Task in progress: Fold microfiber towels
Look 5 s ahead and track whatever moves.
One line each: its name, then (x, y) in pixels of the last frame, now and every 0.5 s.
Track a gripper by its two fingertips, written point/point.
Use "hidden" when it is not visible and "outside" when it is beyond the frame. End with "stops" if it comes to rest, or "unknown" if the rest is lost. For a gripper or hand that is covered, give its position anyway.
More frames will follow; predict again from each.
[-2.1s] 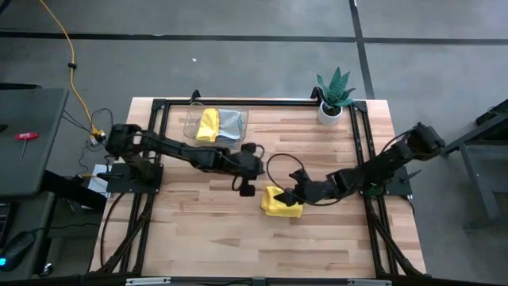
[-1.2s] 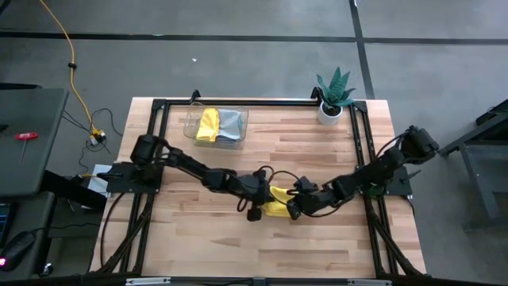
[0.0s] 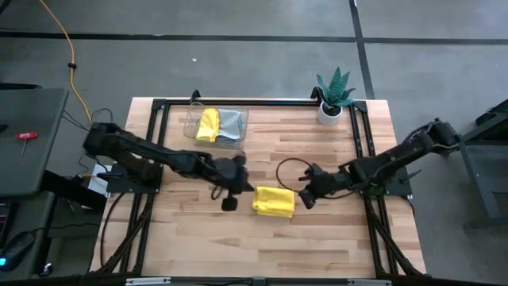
large folded yellow towel: (274, 202) (274, 202) (274, 202) (268, 197) (261, 191) (255, 186) (233, 138) (217, 103) (221, 116) (225, 118) (233, 120)
clear plastic bin: (216, 126) (216, 126) (216, 126) (216, 126) (216, 126) (216, 126) (216, 126) (217, 126) (222, 126) stops
robot's left gripper: (253, 191)/(253, 191) (235, 175)/(235, 175) (232, 177)/(232, 177) (212, 154)/(212, 154) (186, 128)/(186, 128) (177, 122)/(177, 122) stops
robot's right gripper: (299, 194)/(299, 194) (286, 195)/(288, 186) (282, 199)/(282, 188) (285, 198)/(285, 196) (279, 201)/(279, 201) (260, 183)/(260, 183) (233, 132)/(233, 132) (221, 103)/(221, 103) (223, 119)/(223, 119) (235, 115)/(235, 115) (242, 120)/(242, 120)

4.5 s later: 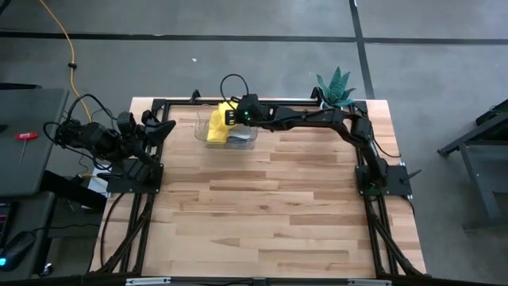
large folded yellow towel: (225, 118) (233, 120) (238, 122) stops
robot's left gripper: (177, 122)/(177, 122) (177, 122)/(177, 122) (177, 122)/(177, 122) (177, 123)/(177, 123) (178, 124)/(178, 124) (180, 126)/(180, 126) (180, 127)/(180, 127) (167, 130)/(167, 130) (182, 151)/(182, 151) (198, 157)/(198, 157) (199, 158)/(198, 158)
robot's right gripper: (235, 115)/(235, 115) (242, 120)/(242, 120) (247, 128)/(247, 128) (246, 127)/(249, 129) (248, 110)/(255, 111) (239, 126)/(240, 126) (241, 114)/(241, 114) (250, 140)/(250, 140) (257, 155)/(257, 155) (273, 178)/(273, 178) (283, 209)/(283, 209)

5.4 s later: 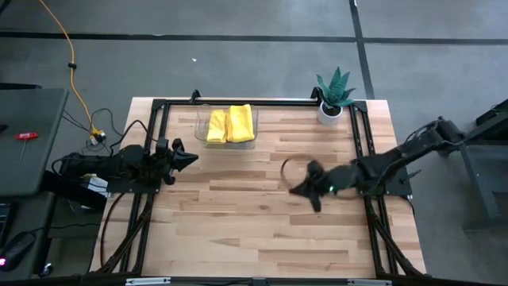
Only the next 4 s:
robot's right gripper: (289, 194)/(289, 194) (316, 162)/(316, 162) (318, 162)/(318, 162) (318, 155)/(318, 155) stops

